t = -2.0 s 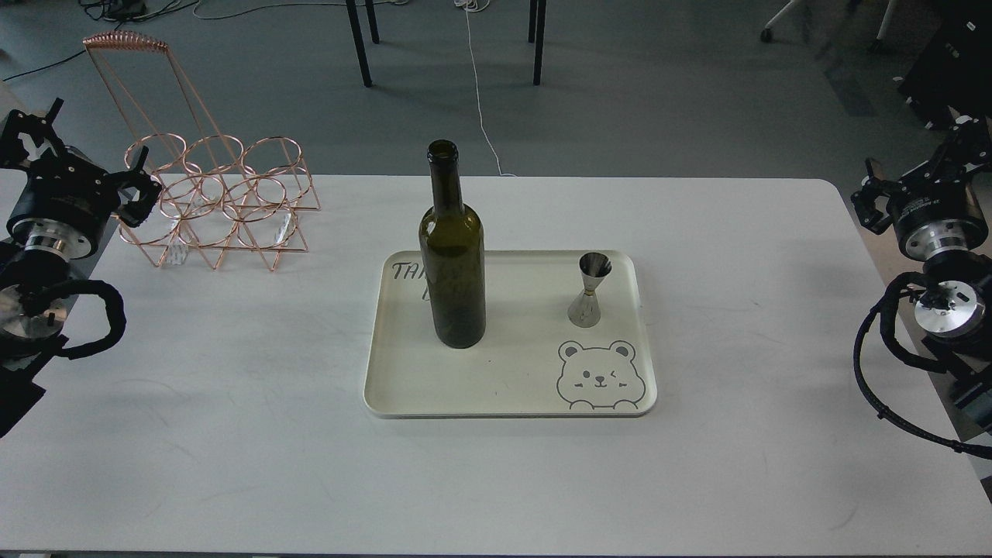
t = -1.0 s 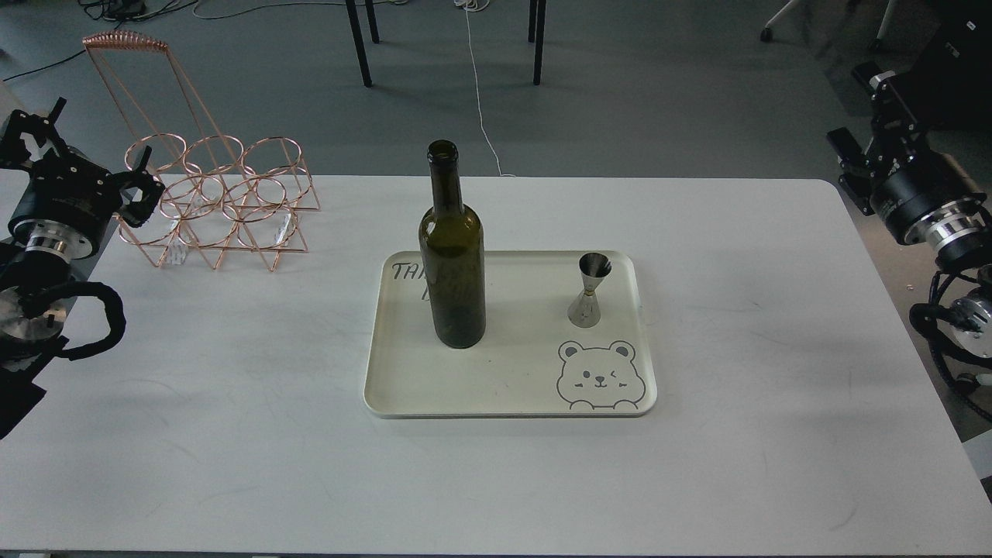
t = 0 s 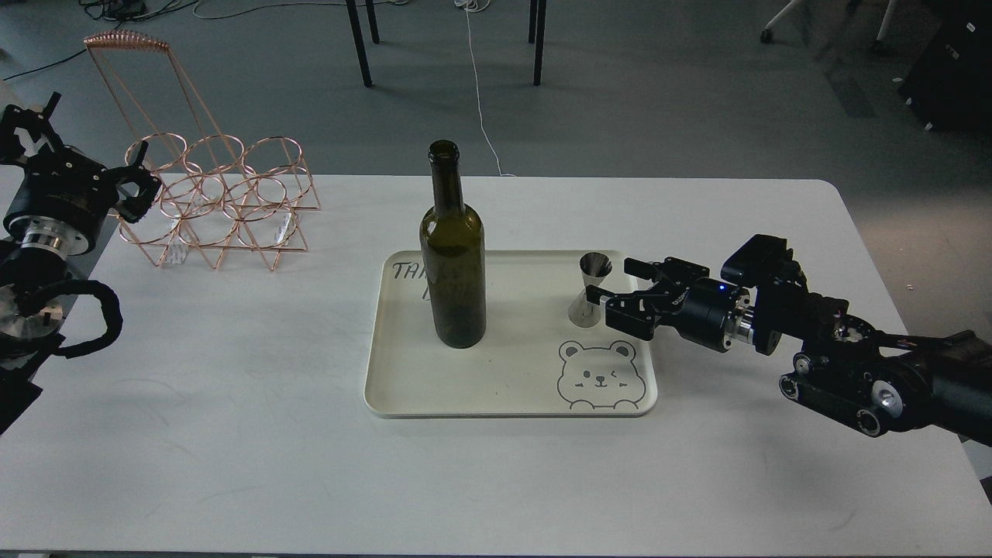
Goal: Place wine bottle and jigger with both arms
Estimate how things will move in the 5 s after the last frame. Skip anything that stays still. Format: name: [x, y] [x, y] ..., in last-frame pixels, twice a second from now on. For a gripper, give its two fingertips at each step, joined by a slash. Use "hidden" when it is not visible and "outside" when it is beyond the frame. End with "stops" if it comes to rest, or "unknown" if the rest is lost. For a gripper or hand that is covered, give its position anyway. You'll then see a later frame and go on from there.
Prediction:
steel jigger: [589, 290] [589, 290] [587, 284] [697, 258] [808, 289] [807, 306] [800, 310] [801, 319] [796, 332] stops
robot's left gripper: [53, 99]/[135, 140] [34, 96]/[118, 137] [23, 92]/[109, 135] [14, 89]/[101, 132] [15, 85]/[102, 128] [4, 79]/[93, 123] outside/[88, 119] outside/[75, 111] outside/[46, 78] outside/[72, 36] [250, 123]/[215, 133]
robot's right gripper: [586, 292]/[615, 271] [572, 295]/[590, 281] [574, 278]/[576, 275] [667, 227]/[670, 225] [785, 258]/[791, 257] [785, 276]/[801, 272] [773, 292]/[802, 285] [809, 298]/[842, 289] [840, 223]/[880, 213] [896, 41]/[930, 59] outside/[941, 28]

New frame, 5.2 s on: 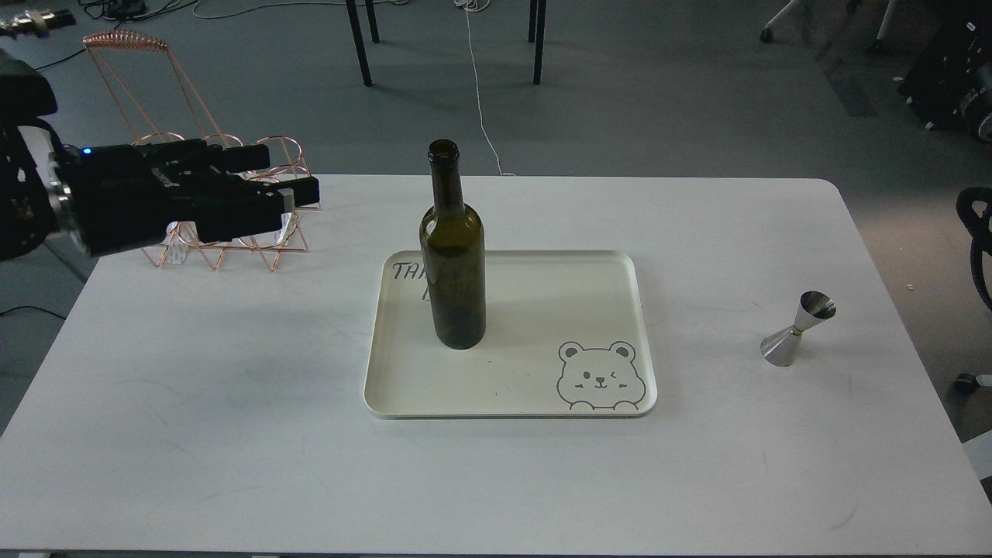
dark green wine bottle: [453, 259] [453, 259] [453, 259] [411, 214] [366, 166] [270, 116] [189, 101] [200, 110] [222, 106] stops
robot's left gripper: [320, 185]/[275, 156] [446, 206]/[402, 164] [477, 194]/[447, 169] [469, 167]/[453, 155] [407, 79]/[394, 70] outside outside outside outside stops

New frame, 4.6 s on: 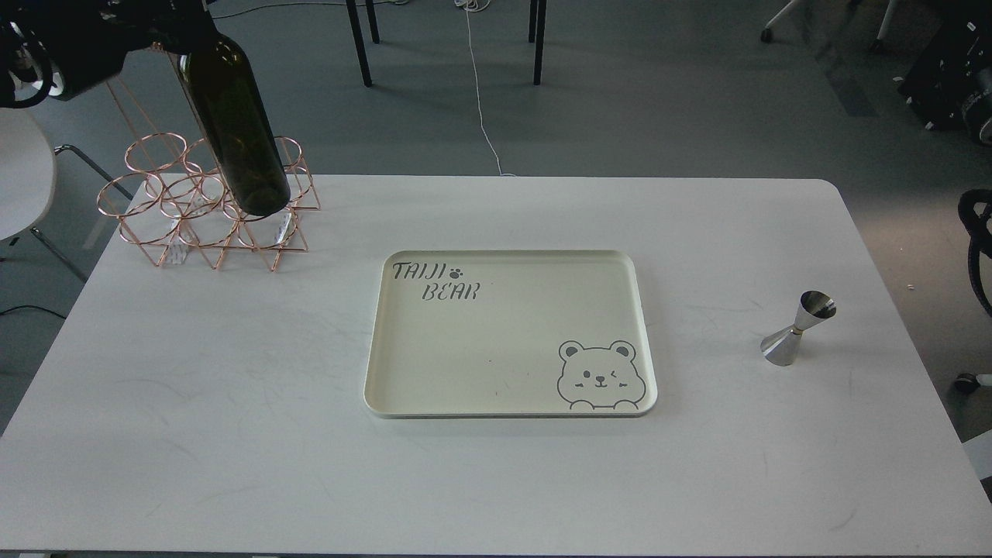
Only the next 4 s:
dark green wine bottle: [228, 107] [223, 102] [223, 113] [229, 129] [234, 150] [237, 165] [239, 177] stops
robot's left gripper: outside outside outside [220, 16]/[203, 10] [226, 47]/[205, 40] [234, 64]/[201, 54] [213, 18]/[154, 21] outside/[55, 8] [6, 30]/[88, 88]
robot's right gripper: outside/[946, 31] outside/[945, 33] outside/[944, 34] outside/[942, 34] outside/[941, 35] outside/[941, 35] outside/[942, 36] outside/[932, 56] outside/[948, 109]

